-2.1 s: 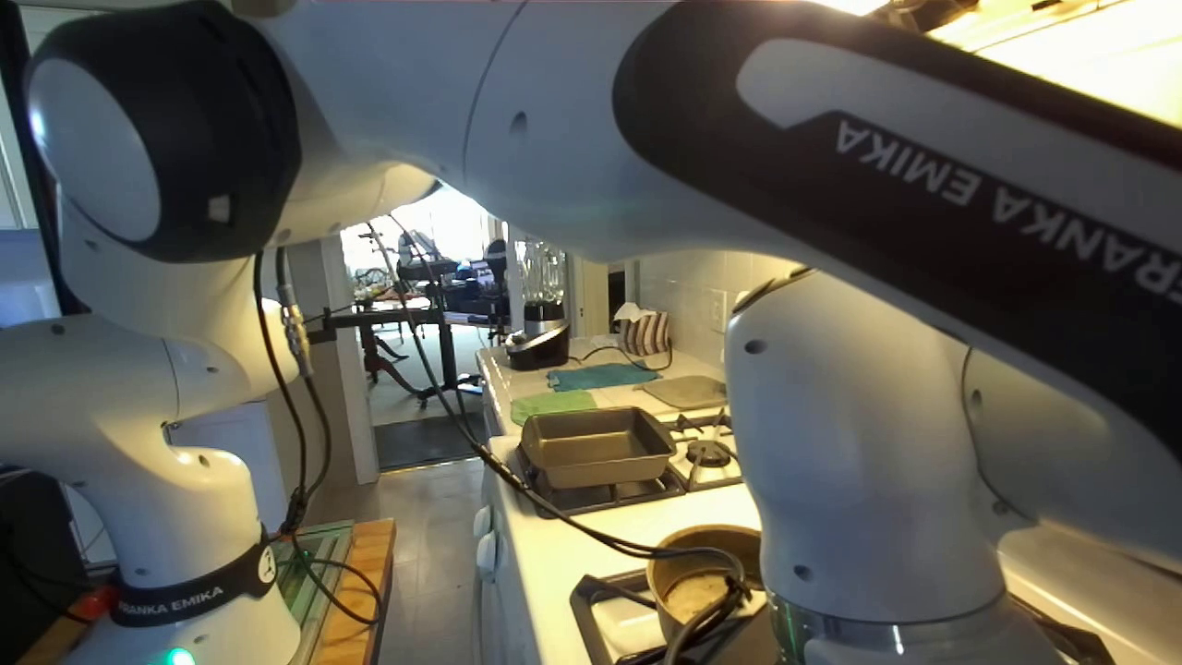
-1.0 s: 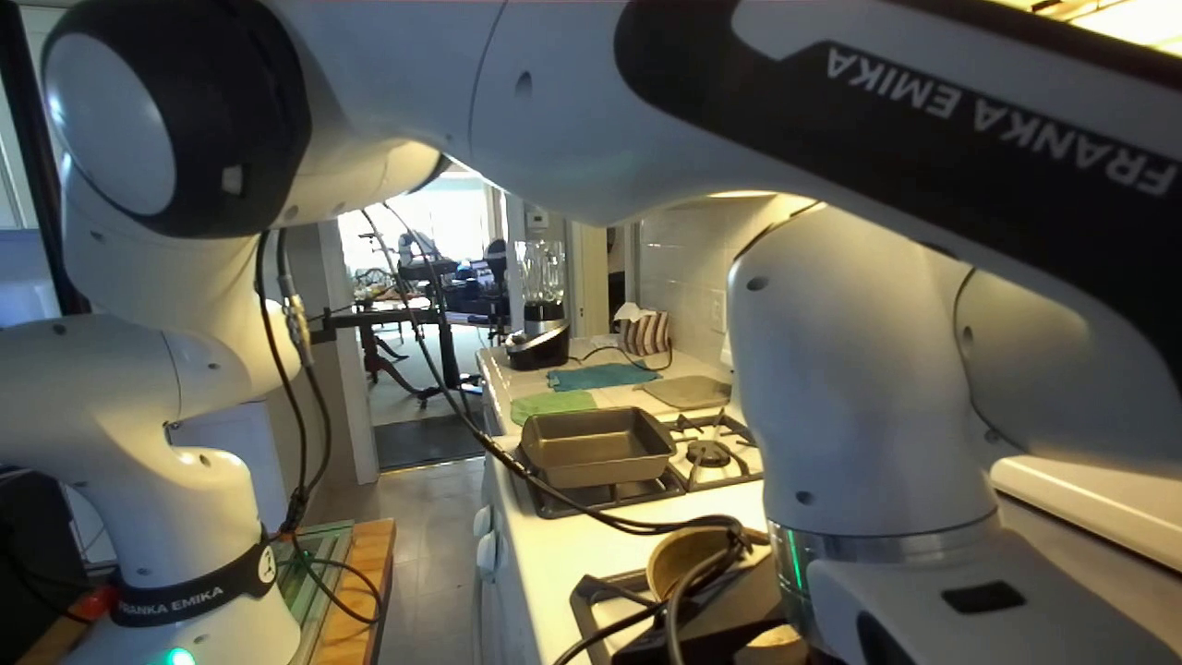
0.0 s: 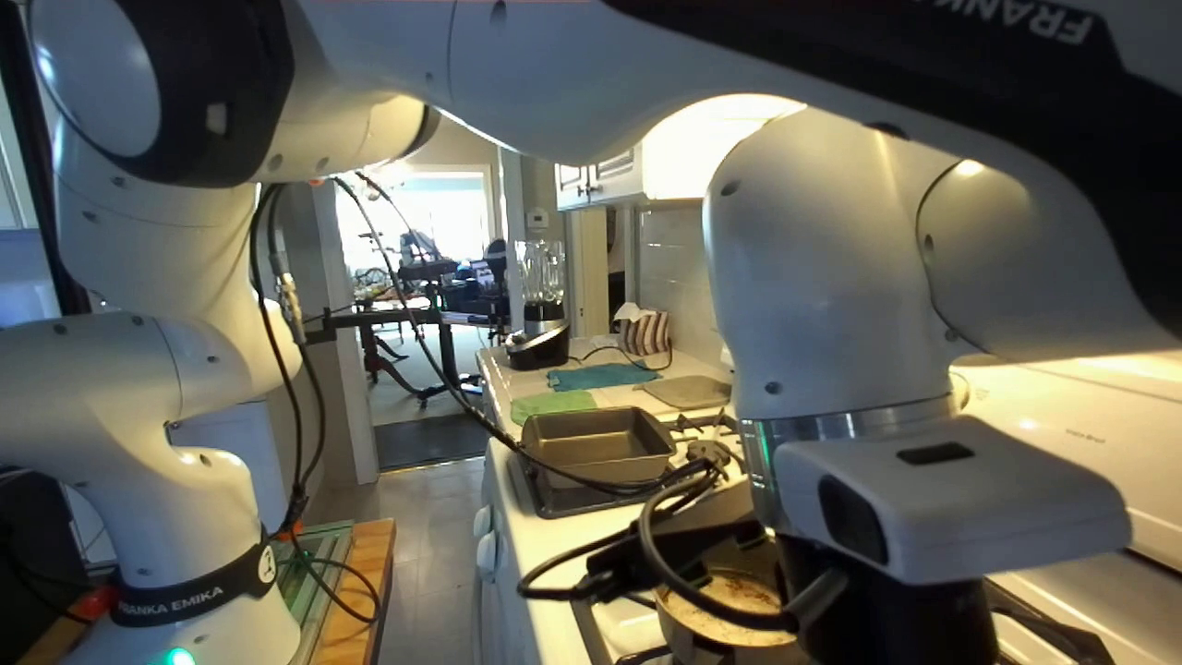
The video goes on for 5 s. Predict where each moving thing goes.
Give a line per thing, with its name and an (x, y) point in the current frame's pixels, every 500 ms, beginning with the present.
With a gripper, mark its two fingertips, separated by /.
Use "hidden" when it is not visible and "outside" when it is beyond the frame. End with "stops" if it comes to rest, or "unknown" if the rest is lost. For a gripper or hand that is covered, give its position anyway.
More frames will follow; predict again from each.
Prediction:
silver pot lid with black knob: hidden hidden (874, 598) (812, 565) (776, 555) (747, 552) (741, 554) (740, 557) (739, 559) stops
gripper: outside outside (865, 578)/(864, 559) (808, 532)/(807, 518) (765, 527)/(764, 514) (741, 525)/(741, 513) (740, 530)/(741, 518) (743, 533)/(743, 520) (735, 537)/(735, 524) (736, 540)/(737, 527) (727, 547)/(728, 533)

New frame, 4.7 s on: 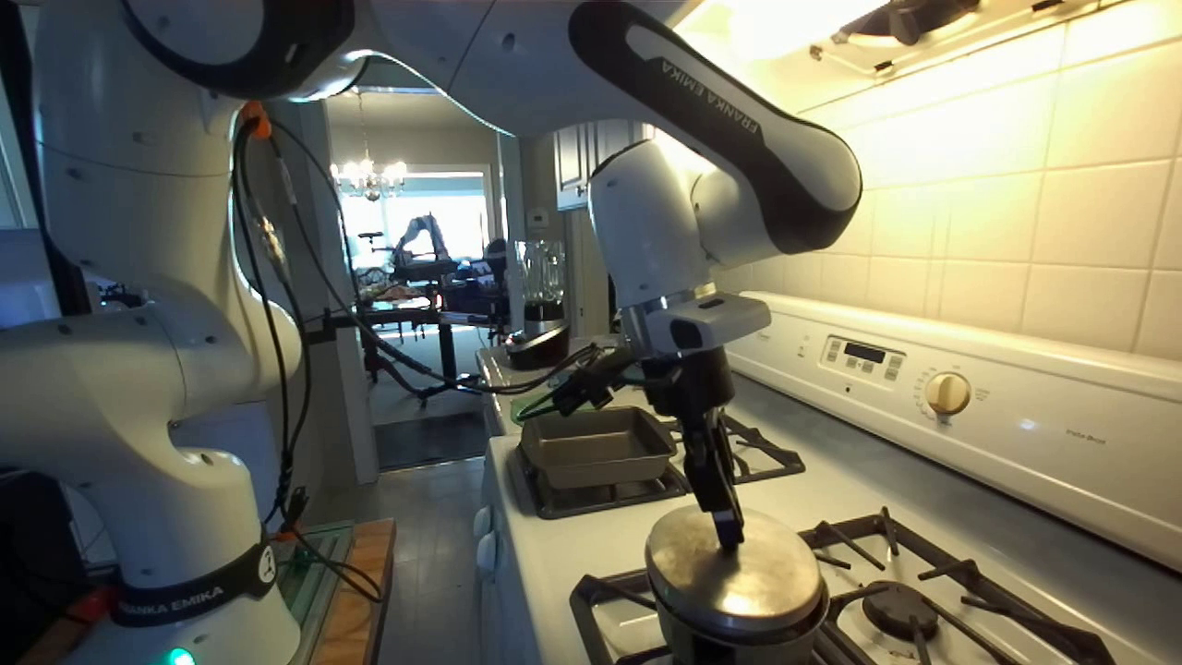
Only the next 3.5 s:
gripper: (732, 544)/(732, 530) (729, 546)/(729, 533) (730, 546)/(731, 533) (730, 546)/(732, 532) (734, 556)/(735, 542) (730, 561)/(734, 525) (726, 542)/(731, 494) (728, 536)/(732, 488)

